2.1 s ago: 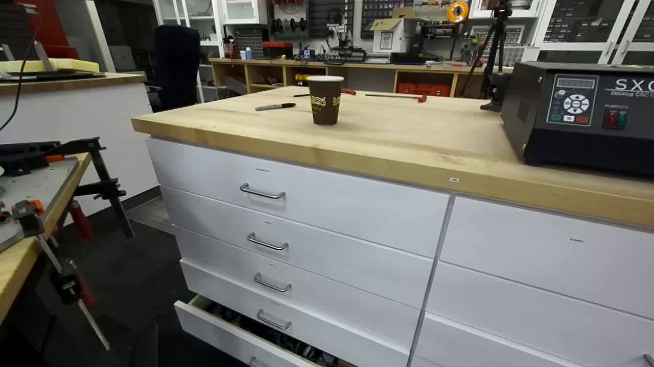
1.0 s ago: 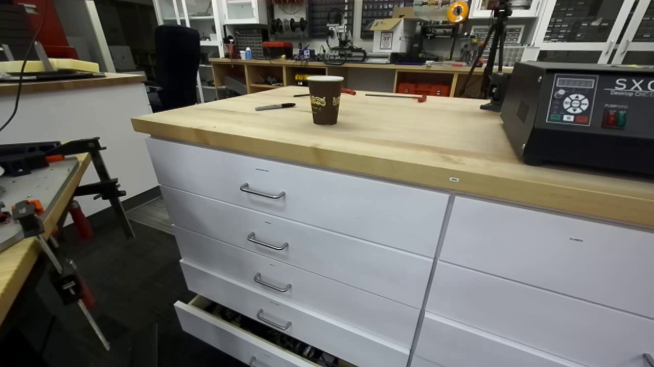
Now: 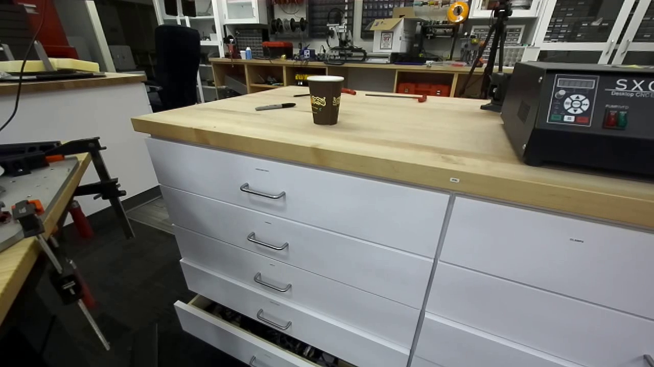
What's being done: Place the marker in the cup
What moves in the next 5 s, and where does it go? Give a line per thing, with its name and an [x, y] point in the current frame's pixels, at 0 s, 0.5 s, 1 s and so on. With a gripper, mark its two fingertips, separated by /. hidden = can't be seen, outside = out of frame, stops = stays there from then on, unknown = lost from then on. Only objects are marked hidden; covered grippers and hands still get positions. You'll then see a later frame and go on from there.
gripper: [189, 15]/[173, 15] [222, 28]/[207, 25] [223, 69]/[207, 66] [239, 82]/[220, 82] [246, 80]/[230, 80] [243, 93]/[230, 94] [250, 100]/[241, 101] [266, 96]/[259, 94] [278, 103]/[271, 100] [266, 110]/[259, 105] [262, 110]/[258, 108]

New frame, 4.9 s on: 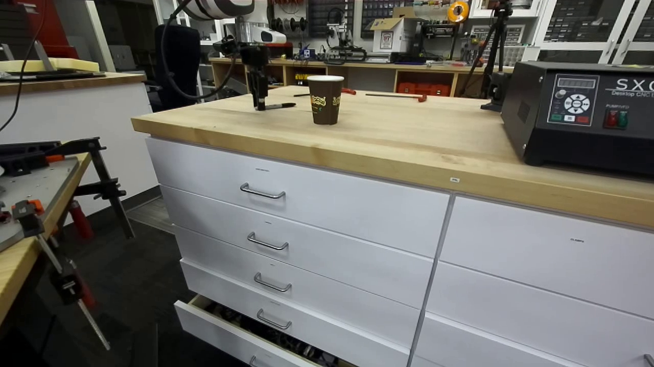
grey marker with black cap: [275, 106] [275, 105] [286, 76] [309, 46] [330, 23] [332, 23] [326, 34] [329, 36] [333, 37] [336, 39] [335, 49]
gripper: [262, 111]/[257, 108] [261, 109]/[260, 108] [270, 85]/[268, 85] [298, 48]/[297, 48] [317, 30]/[315, 31] [314, 31]/[313, 32] [306, 50]/[305, 49] [310, 51]/[309, 50] [314, 54]/[313, 54] [318, 54]/[318, 54] [318, 62]/[317, 62]

